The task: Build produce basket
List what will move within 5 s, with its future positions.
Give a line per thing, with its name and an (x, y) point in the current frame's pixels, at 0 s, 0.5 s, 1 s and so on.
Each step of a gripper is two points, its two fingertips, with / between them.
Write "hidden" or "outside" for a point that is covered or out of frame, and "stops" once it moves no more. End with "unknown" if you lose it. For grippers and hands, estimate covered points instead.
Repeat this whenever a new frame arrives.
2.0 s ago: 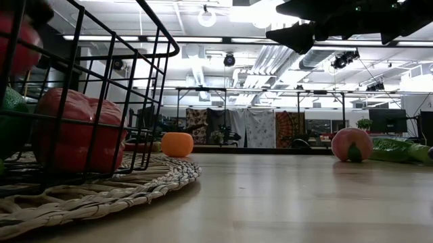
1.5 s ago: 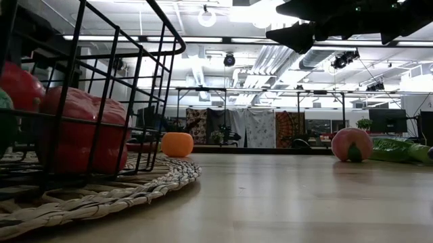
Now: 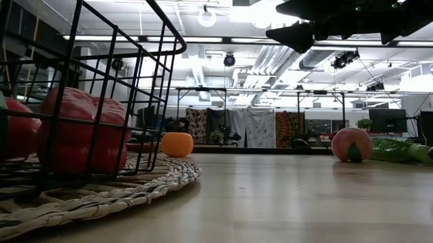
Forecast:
pink peach: (352, 145) (352, 145) (352, 145) (352, 145) (352, 145) (351, 145) (350, 145) (349, 145) (303, 99) (258, 52) (249, 24)
robot's left gripper: outside (170, 16)/(162, 6) (170, 8)/outside (167, 12)/outside (167, 15)/outside stops
robot's right gripper: (275, 11)/(266, 34) (275, 11)/(266, 34) (275, 15)/(266, 38) (275, 66)/(289, 78) (338, 105)/(353, 107) (336, 128)/(357, 128) (337, 140)/(361, 138) (335, 159)/(357, 152) (330, 154)/(345, 147) (239, 48)/(246, 64) (235, 12)/(236, 29)

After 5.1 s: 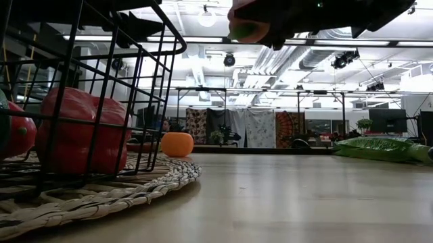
pink peach: (249, 22) (249, 25) hidden hidden hidden (114, 3) (101, 53) (95, 61) stops
red bell pepper: (83, 132) (83, 132) (83, 132) (83, 132) (83, 132) (83, 132) (60, 130) stops
robot's left gripper: (167, 14)/outside (167, 14)/outside (166, 18)/outside (166, 18)/outside (165, 19)/outside (165, 19)/outside (165, 19)/outside (165, 20)/outside (165, 22)/(166, 2) (165, 22)/(166, 1) (163, 28)/(168, 7)
robot's right gripper: (235, 15)/(236, 31) (235, 18)/(236, 36) outside/(165, 22) outside outside outside outside outside outside/(212, 25) (254, 8)/(252, 32) (254, 10)/(252, 34)

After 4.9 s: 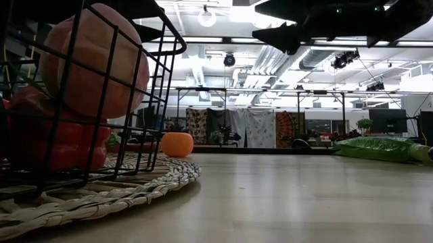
orange: (177, 144) (177, 144) (177, 144) (178, 144) (179, 144) (169, 91) (143, 10) hidden hidden hidden hidden
robot's left gripper: (165, 22)/(167, 2) (162, 77)/(180, 70) (167, 116)/(188, 112) (171, 131)/(192, 127) (179, 139)/(199, 137) (178, 113)/(194, 110) outside outside outside outside outside
robot's right gripper: (254, 10)/(252, 34) (254, 11)/(252, 34) (254, 15)/(252, 38) (254, 16)/(252, 39) (254, 17)/(252, 39) (254, 22)/(252, 44) stops

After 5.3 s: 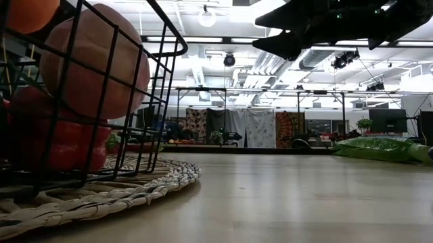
orange: (24, 5) (24, 46) (24, 70) stops
robot's left gripper: outside outside outside outside (169, 27)/outside (169, 22)/outside (169, 24)/outside (169, 24)/outside stops
robot's right gripper: (254, 22)/(252, 44) (254, 23)/(252, 44) (254, 23)/(252, 44) (254, 23)/(252, 43) (252, 27)/(253, 45) (254, 58)/(271, 69) (316, 124)/(343, 117) (343, 145)/(368, 129) (354, 158)/(377, 139) (351, 158)/(375, 141) (361, 154)/(371, 147)

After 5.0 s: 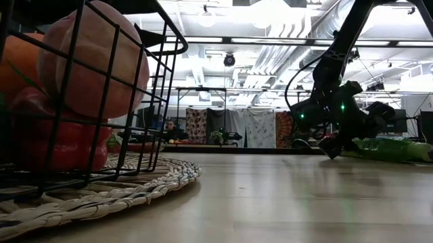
corn in green husk: (384, 150) (358, 131) (295, 73) (231, 34) (221, 19) (217, 12) (218, 11) (218, 13) (195, 12) (156, 8) (64, 1)
robot's left gripper: (168, 27)/outside (168, 28)/outside (168, 28)/outside (174, 22)/outside (205, 18)/outside (231, 23)/outside (230, 18)/outside (230, 17)/(229, 4) (209, 13)/(208, 0) (168, 2)/outside outside
robot's right gripper: (361, 154)/(371, 147) (340, 125)/(341, 124) (283, 62)/(284, 62) (217, 4)/(218, 6) outside outside outside outside outside outside (256, 0)/(263, 15)

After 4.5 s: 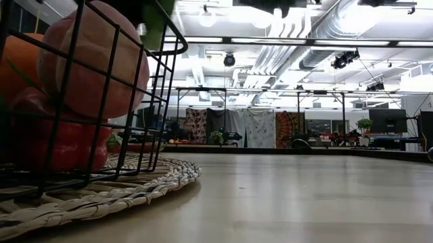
corn in green husk: (156, 8) (64, 1) hidden hidden hidden hidden hidden hidden (20, 4) (40, 7) (37, 7)
robot's left gripper: (168, 2)/outside outside outside outside outside outside outside outside outside outside outside
robot's right gripper: outside (256, 0)/(263, 15) (256, 1)/(262, 15) (256, 1)/(263, 14) (256, 3)/(262, 16) stops

